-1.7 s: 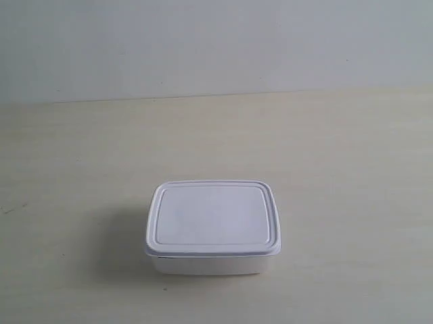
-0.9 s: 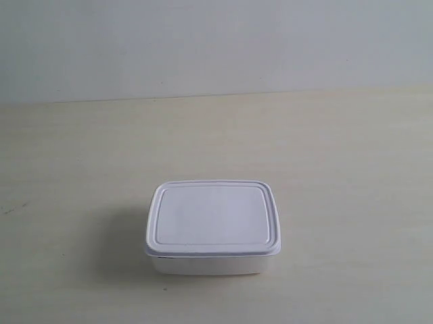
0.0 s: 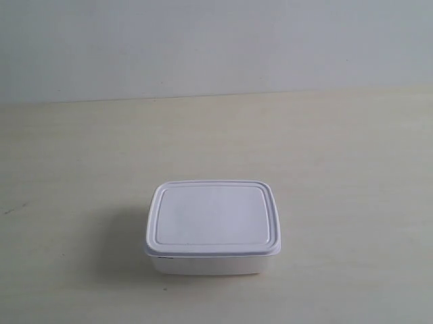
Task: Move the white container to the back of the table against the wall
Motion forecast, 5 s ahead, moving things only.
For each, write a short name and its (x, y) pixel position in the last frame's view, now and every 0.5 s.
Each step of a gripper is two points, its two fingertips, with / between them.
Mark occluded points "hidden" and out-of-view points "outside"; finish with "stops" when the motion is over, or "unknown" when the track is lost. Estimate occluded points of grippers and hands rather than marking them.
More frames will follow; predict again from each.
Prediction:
white lidded container: (213, 227) (213, 227) (213, 227) (213, 227) (213, 227) (213, 227) (213, 225) (212, 221) (214, 202) (216, 182) (222, 165)
robot's left gripper: outside outside outside outside (113, 270)/(114, 270) (146, 287)/(146, 287) (174, 285)/(175, 285) (181, 273)/(181, 273) (175, 239)/(175, 239) (186, 217)/(187, 217) (195, 200)/(195, 201)
robot's right gripper: outside outside outside outside (306, 205)/(307, 204) (270, 264)/(271, 264) (256, 283)/(257, 283) (246, 266)/(247, 266) (236, 245)/(237, 245) (235, 216)/(236, 216) (247, 188)/(248, 187)

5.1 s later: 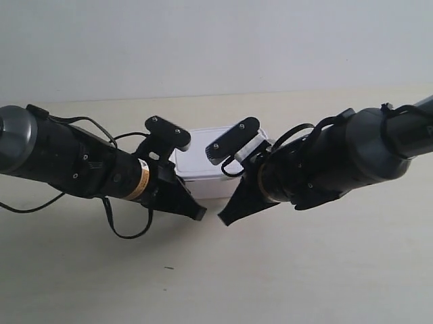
white lidded container: (224, 163) (223, 160) (222, 153) (221, 143) (221, 135) (222, 128) (222, 123) (222, 118) (225, 113) (227, 110) (227, 109)
robot's left gripper: (188, 196)/(188, 197) (187, 190)/(188, 191) (193, 187)/(193, 187) (191, 170)/(192, 170) (193, 160)/(194, 161) (189, 153)/(190, 153) (192, 146)/(193, 146) (189, 141)/(190, 141) (191, 139)/(191, 139) (189, 129)/(189, 129) (202, 134)/(202, 134)
robot's right gripper: (249, 188)/(250, 187) (256, 195)/(257, 194) (245, 179)/(246, 179) (238, 165)/(238, 165) (235, 154)/(236, 154) (244, 151)/(245, 151) (237, 136)/(238, 136) (241, 138)/(242, 138) (242, 130)/(243, 130) (237, 125)/(238, 125) (233, 123)/(234, 123)

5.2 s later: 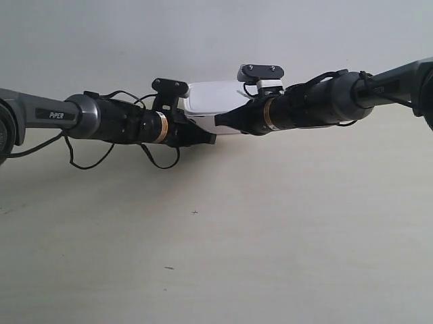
white lidded container: (227, 108) (226, 106) (225, 104) (225, 103) (225, 101) stops
robot's left gripper: (203, 134)/(204, 135) (203, 128)/(204, 128) (204, 126)/(205, 126) (204, 127)/(205, 127) (203, 124)/(204, 124) (203, 126)/(203, 126) (187, 126)/(187, 126) (182, 139)/(183, 139) (180, 145)/(180, 145) (152, 174)/(153, 174) (120, 218)/(121, 219)
robot's right gripper: (233, 123)/(234, 123) (233, 118)/(234, 118) (233, 120)/(233, 120) (232, 119)/(233, 119) (231, 119)/(231, 119) (225, 119)/(226, 119) (220, 114)/(221, 114) (219, 121)/(220, 120) (224, 116)/(224, 116) (219, 118)/(220, 117) (220, 109)/(221, 109)

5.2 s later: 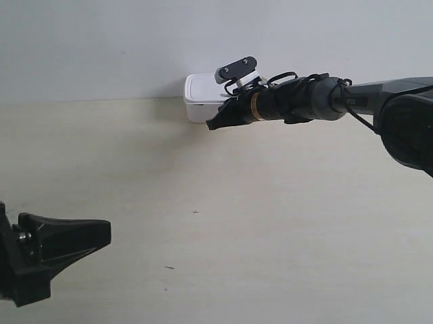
robot's left gripper: (110, 231)/(111, 231) (94, 248)/(94, 248) (85, 286)/(85, 287) (82, 288)/(83, 289) (69, 281)/(69, 282) outside outside outside outside outside outside
robot's right gripper: (220, 113)/(221, 112) (218, 117)/(219, 116) (217, 117)/(217, 117) (209, 120)/(209, 119) (221, 112)/(222, 112) (258, 103)/(259, 103) (320, 51)/(321, 51) outside outside outside outside

